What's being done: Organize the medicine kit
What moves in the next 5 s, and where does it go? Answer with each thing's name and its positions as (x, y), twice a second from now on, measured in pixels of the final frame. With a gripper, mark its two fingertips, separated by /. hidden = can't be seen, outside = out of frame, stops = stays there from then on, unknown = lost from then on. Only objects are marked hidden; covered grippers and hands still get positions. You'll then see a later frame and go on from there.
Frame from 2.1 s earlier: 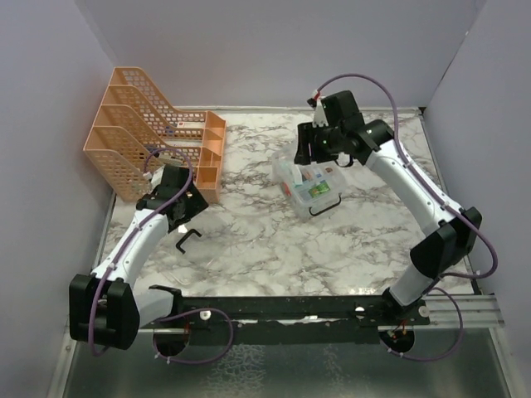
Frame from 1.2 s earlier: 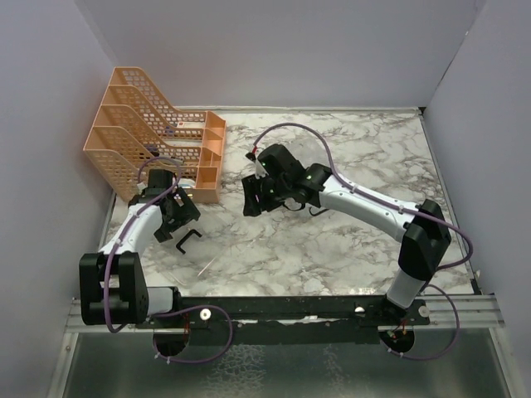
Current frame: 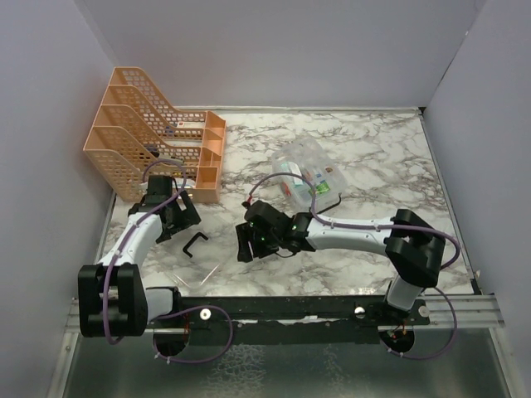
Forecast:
clear plastic lid with black handle: (194, 245) (213, 250) (221, 243) (227, 242) (228, 242) (230, 240) (239, 238) (256, 237) (260, 237) stops
robot's left gripper: (172, 235)/(197, 222) (194, 237)/(217, 223) (201, 238)/(223, 226) (205, 244)/(226, 236) (207, 246)/(225, 241) (210, 244)/(226, 240) (214, 243)/(230, 239) (222, 242)/(236, 238) (232, 236)/(256, 234) (238, 239)/(259, 238) (243, 240)/(258, 239)
robot's right gripper: (239, 257)/(254, 252) (240, 257)/(253, 258) (250, 237)/(256, 237) (251, 227)/(263, 225) (253, 233)/(265, 232) (256, 239)/(269, 238) (260, 235)/(277, 237) (271, 245)/(289, 249) (282, 241)/(299, 247) (285, 243)/(301, 249) (286, 248)/(304, 253)

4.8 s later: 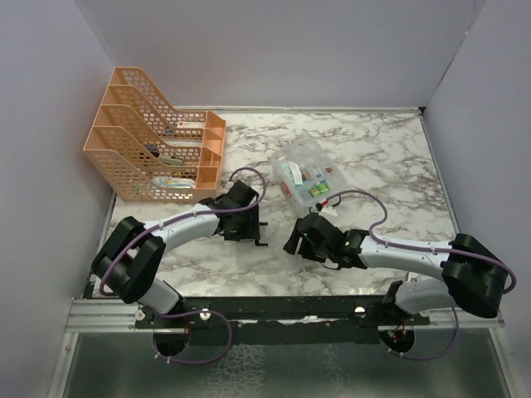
robot's left gripper: (242, 238)/(258, 237) (243, 244)/(258, 243) (243, 242)/(255, 240) (239, 244)/(261, 241) (242, 240)/(261, 238) (242, 239)/(259, 238) (243, 239)/(259, 238) (242, 242)/(257, 241) (240, 242)/(253, 241) (239, 242)/(252, 241) (234, 243)/(247, 241)
robot's right gripper: (285, 246)/(304, 251) (287, 249)/(304, 255) (282, 253)/(297, 259) (283, 253)/(299, 259) (282, 253)/(297, 259) (282, 253)/(297, 258) (285, 254)/(300, 261) (283, 255)/(298, 262) (276, 257)/(289, 263) (281, 261)/(286, 263) (279, 259)/(283, 259)

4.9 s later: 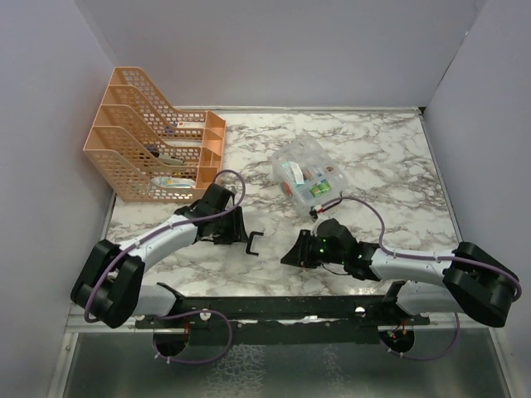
clear plastic lid with black handle: (254, 243) (264, 245) (275, 252) (281, 258) (281, 259) (276, 257) (271, 251) (266, 242) (260, 230) (257, 223) (249, 199)
robot's left gripper: (236, 242)/(248, 241) (231, 243)/(243, 240) (229, 247)/(244, 243) (221, 244)/(238, 238) (190, 237)/(208, 224) (188, 243)/(209, 228) (204, 255)/(225, 240) (222, 255)/(240, 244) (234, 257)/(249, 247) (244, 245)/(249, 240) (242, 231)/(246, 228)
robot's right gripper: (281, 260)/(284, 261) (277, 255)/(280, 255) (263, 235)/(267, 234) (268, 252)/(283, 249) (259, 265)/(278, 258) (257, 261)/(277, 254) (258, 256)/(274, 251) (249, 246)/(265, 242) (240, 227)/(256, 225) (234, 224)/(249, 223) (236, 211)/(258, 212)

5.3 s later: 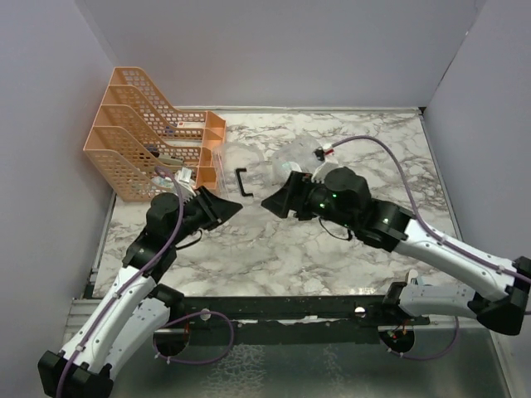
clear plastic lid with black handle: (244, 182) (245, 133) (245, 114) (257, 119) (276, 131) (302, 149) (301, 158) (303, 163) (305, 167) stops
robot's left gripper: (237, 207)/(241, 205) (241, 162)/(243, 159) (241, 142)/(242, 139) (247, 143)/(247, 138) (252, 164)/(254, 146) (244, 188)/(255, 171) (245, 199)/(260, 184) (250, 194)/(266, 180) (258, 176)/(276, 164) (261, 153)/(282, 146) (264, 132)/(286, 134)
robot's right gripper: (263, 202)/(282, 202) (285, 181)/(302, 189) (287, 139)/(293, 154) (289, 131)/(289, 135) (311, 137)/(311, 142) (332, 154)/(332, 159) (329, 157)/(330, 163) (331, 170)/(332, 175) (337, 174)/(338, 184) (342, 179)/(347, 193) (338, 180)/(347, 196)

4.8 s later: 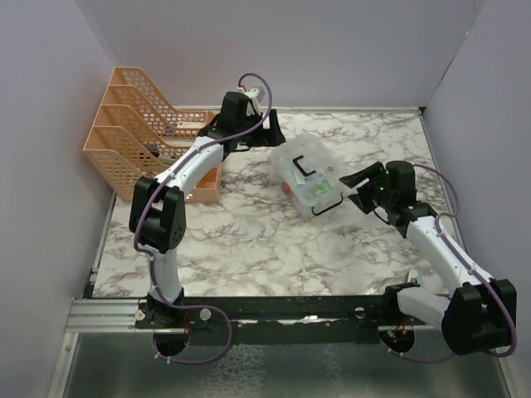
clear plastic lid with black handle: (307, 168) (307, 169) (308, 171) (299, 175) (295, 186) (290, 196) stops
clear plastic medicine box: (309, 177) (309, 177) (309, 177) (301, 182) (295, 193) (290, 202) stops
robot's left gripper: (261, 139)/(284, 139) (271, 139)/(291, 143) (278, 150)/(290, 152) (265, 163)/(274, 163) (258, 190)/(267, 189) (250, 208)/(263, 206) (241, 203)/(263, 202) (249, 178)/(274, 182) (270, 179)/(296, 191) (273, 179)/(299, 191) (271, 182)/(298, 192)
robot's right gripper: (342, 179)/(350, 195) (337, 183)/(343, 194) (338, 187)/(342, 194) (332, 182)/(337, 185) (328, 182)/(333, 183) (318, 187)/(324, 186) (318, 189)/(334, 192) (323, 203)/(337, 213) (325, 198)/(335, 214) (322, 198)/(332, 212) (315, 199)/(324, 211)

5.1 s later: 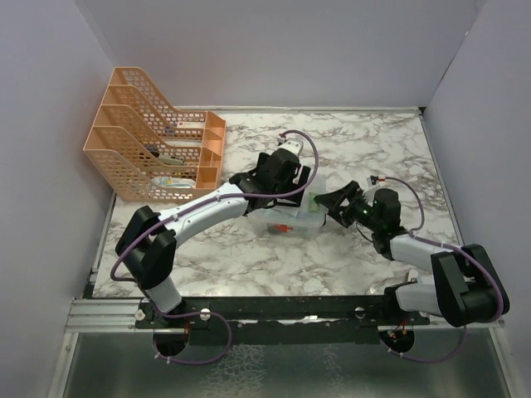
robot's left gripper: (270, 183)/(298, 192) (270, 183)/(298, 192) (270, 183)/(297, 192) (270, 183)/(297, 192) (271, 183)/(298, 191) (271, 182)/(299, 191) (272, 182)/(299, 190) (266, 180)/(295, 188) (227, 182)/(255, 179) (235, 201)/(256, 191) (245, 209)/(258, 192)
robot's right gripper: (316, 199)/(324, 210) (321, 199)/(331, 210) (324, 202)/(330, 207) (324, 203)/(331, 208) (324, 200)/(330, 203) (322, 201)/(328, 203) (322, 199)/(326, 200) (322, 188)/(336, 191) (284, 190)/(303, 187) (277, 197)/(296, 191) (276, 195)/(294, 190)

